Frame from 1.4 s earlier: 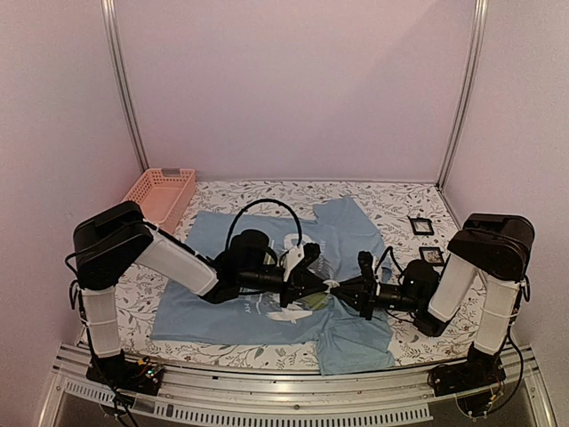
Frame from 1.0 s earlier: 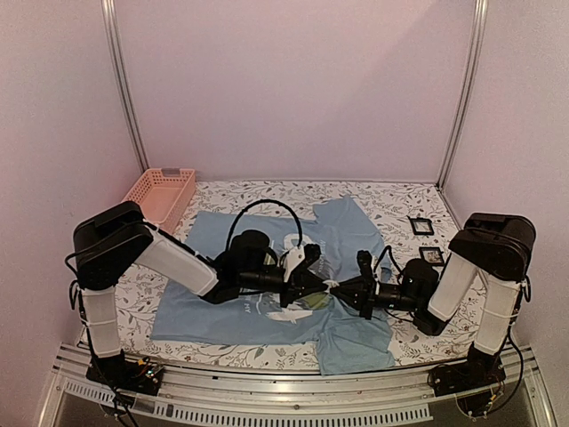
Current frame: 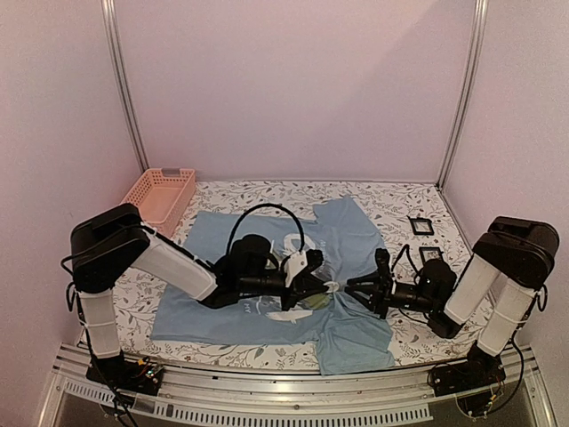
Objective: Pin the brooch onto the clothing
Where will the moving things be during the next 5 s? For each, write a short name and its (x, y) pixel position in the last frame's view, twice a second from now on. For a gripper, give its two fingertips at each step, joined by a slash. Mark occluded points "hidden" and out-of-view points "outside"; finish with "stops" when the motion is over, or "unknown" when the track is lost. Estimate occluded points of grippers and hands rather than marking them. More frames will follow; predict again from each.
round colourful brooch: (332, 286) hidden (336, 315) (338, 298) (342, 284) (343, 282) hidden (349, 290) stops
blue printed T-shirt: (284, 283) (284, 283) (284, 283) (285, 278) (288, 270) (289, 268) (289, 268) (291, 271) stops
robot's left gripper: (327, 288)/(327, 289) (335, 312)/(334, 330) (288, 243)/(296, 253) (213, 255)/(225, 253) (205, 243)/(217, 240) (204, 217)/(217, 214) (219, 211)/(230, 207) (218, 211)/(228, 205) (206, 202)/(217, 195) (194, 287)/(205, 279) (178, 275)/(190, 267)
robot's right gripper: (346, 288)/(348, 283) (354, 237)/(360, 234) (370, 227)/(376, 226) (368, 226)/(372, 225) (366, 208)/(370, 208) (360, 204)/(364, 203) (346, 316)/(346, 316) (367, 348)/(367, 348) (366, 296)/(366, 296) (383, 306)/(383, 306) (391, 296)/(396, 296)

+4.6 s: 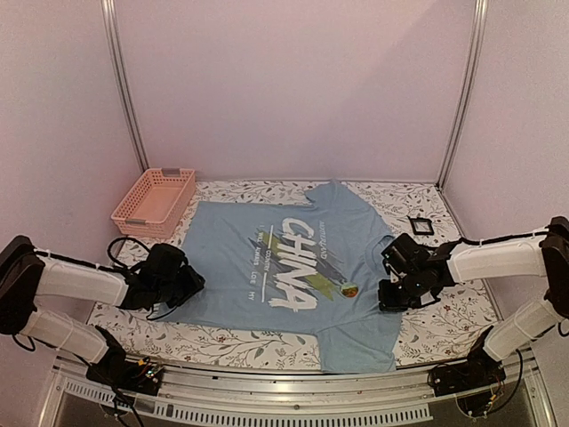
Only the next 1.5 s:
robot's left gripper: (192, 289)/(203, 280) (175, 256)/(189, 248) (118, 224)/(138, 210) (105, 233)/(125, 221)
robot's right gripper: (383, 306)/(383, 306) (390, 274)/(405, 276) (426, 214)/(449, 223) (433, 226)/(456, 233)

